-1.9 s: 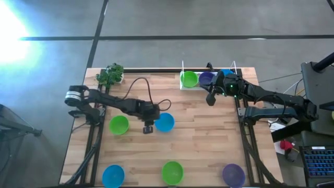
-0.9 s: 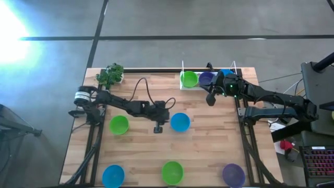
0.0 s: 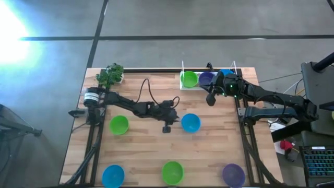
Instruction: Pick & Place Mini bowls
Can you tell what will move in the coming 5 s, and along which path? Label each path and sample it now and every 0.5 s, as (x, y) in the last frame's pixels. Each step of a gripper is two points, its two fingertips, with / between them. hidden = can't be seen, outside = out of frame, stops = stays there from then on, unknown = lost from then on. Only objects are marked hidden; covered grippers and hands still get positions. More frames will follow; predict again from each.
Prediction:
robot's left gripper: (179, 118)/(179, 120) (177, 113)/(177, 116) (175, 103)/(175, 106) (173, 99)/(173, 102) stops
robot's right gripper: (201, 86)/(201, 86) (203, 97)/(203, 97) (205, 101)/(205, 101) (205, 109)/(205, 107) (199, 114)/(199, 112) (196, 116)/(197, 114) (195, 114)/(195, 112) (195, 119)/(195, 117) (196, 120)/(196, 118) (195, 120)/(195, 118) (193, 118)/(193, 117)

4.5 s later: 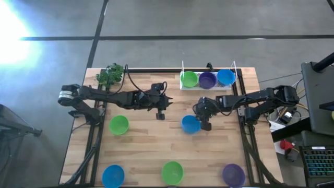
blue mini bowl: (191, 124) (191, 125) (190, 124) (190, 123) (190, 122) (192, 123) (195, 124) (195, 117) (201, 94) (214, 77) (221, 74)
robot's right gripper: (195, 120)/(195, 118) (193, 118)/(193, 117) (195, 119)/(195, 117) (194, 116)/(194, 115) (195, 116)/(195, 114) (195, 116)/(195, 115) (196, 116)/(196, 115) (194, 110)/(194, 110) (205, 86)/(205, 86) (221, 67)/(221, 67) (226, 65)/(226, 65)

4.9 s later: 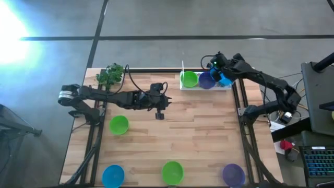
green mini bowl: (119, 125) (119, 125) (119, 125) (119, 125) (119, 125) (119, 125) (119, 125) (119, 125) (119, 125) (120, 125) (126, 119)
robot's left gripper: (171, 98)/(171, 101) (171, 98)/(171, 101) (171, 98)/(171, 101) (171, 98)/(171, 101) (170, 97)/(170, 100) (155, 99)/(156, 101) (136, 108)/(138, 110) (127, 115)/(129, 116) (126, 120)/(129, 121) (129, 122)/(132, 123) (134, 121)/(134, 121)
robot's right gripper: (226, 65)/(226, 65) (226, 65)/(226, 65) (226, 66)/(226, 66) (225, 67)/(227, 65) (221, 66)/(224, 63) (215, 77)/(216, 76) (212, 85)/(212, 85) stops

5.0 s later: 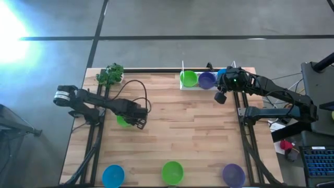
green mini bowl: (126, 119) hidden hidden (171, 104) (172, 107) stops
robot's left gripper: (134, 121)/(134, 121) (152, 110)/(152, 110) (168, 108)/(168, 108) (174, 112)/(174, 112) (173, 115)/(173, 115) (173, 115)/(173, 115) (174, 114)/(174, 116) (171, 99)/(172, 101) (161, 93)/(162, 95) (155, 93)/(156, 95) (153, 95)/(154, 97)
robot's right gripper: (213, 84)/(213, 84) (213, 84)/(213, 84) (213, 84)/(213, 84) (213, 84)/(213, 84) (213, 84)/(213, 84) (213, 84)/(213, 84) (213, 84)/(213, 84) (210, 84)/(210, 84) (202, 88)/(202, 88) (196, 92)/(196, 92) (187, 98)/(187, 98)

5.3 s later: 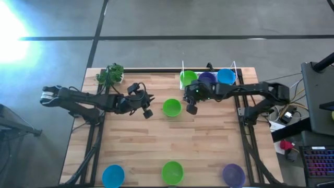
green mini bowl: (172, 108) (172, 108) (172, 108) (172, 108) (173, 107) (174, 107) (179, 105) (184, 96) (186, 88) (188, 80) (188, 76)
robot's right gripper: (183, 100)/(183, 99) (178, 102)/(179, 99) (177, 100)/(178, 97) (178, 101)/(178, 99) (178, 102)/(178, 99) (177, 103)/(178, 101) (178, 101)/(178, 101) (191, 87)/(191, 87) (206, 68)/(206, 68) (198, 70)/(198, 70) (193, 70)/(193, 70)

